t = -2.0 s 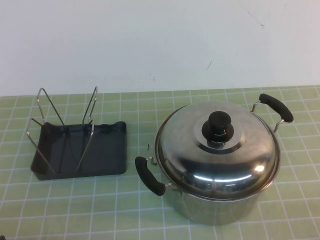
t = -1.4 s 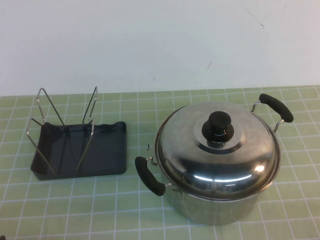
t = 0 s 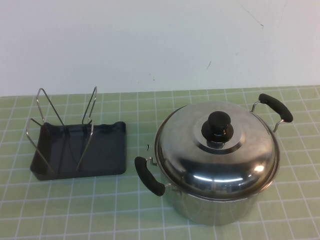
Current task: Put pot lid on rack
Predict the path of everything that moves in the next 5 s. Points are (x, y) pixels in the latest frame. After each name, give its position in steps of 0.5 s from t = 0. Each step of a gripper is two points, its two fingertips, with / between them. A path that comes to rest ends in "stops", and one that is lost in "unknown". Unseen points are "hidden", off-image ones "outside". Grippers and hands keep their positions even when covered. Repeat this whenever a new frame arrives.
steel pot lid with black knob: (217, 148) (217, 148) (217, 148) (217, 148) (218, 146) (178, 104) (100, 165) (59, 150) (28, 116) (27, 90) (56, 101)
robot's left gripper: outside outside outside outside outside (45, 191)/(17, 173) (52, 194)/(23, 180) (40, 191)/(33, 189) outside (44, 75)/(49, 73) (80, 100)/(85, 100)
robot's right gripper: outside (311, 56)/(311, 56) (217, 95)/(219, 92) (200, 126)/(220, 101) (203, 121)/(213, 107) (172, 73)/(184, 51) (64, 144)/(75, 108) (47, 160)/(58, 127) (44, 106)/(70, 20) (221, 8)/(221, 7) (289, 33)/(290, 32)

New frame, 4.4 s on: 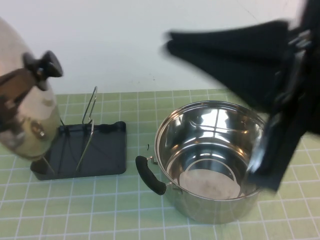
steel pot lid with black knob: (19, 89) (53, 97) (64, 115) (63, 116) stops
robot's left gripper: (26, 75)/(31, 72) (77, 95)/(82, 94) (89, 116)/(93, 116) (66, 103)/(92, 106) outside outside (6, 155)/(6, 155) (27, 196)/(27, 196) (34, 205)/(34, 205) outside outside
robot's right gripper: (173, 36)/(174, 33) (297, 17)/(298, 16) (288, 38)/(288, 37) (285, 43)/(286, 43) outside outside outside outside stops

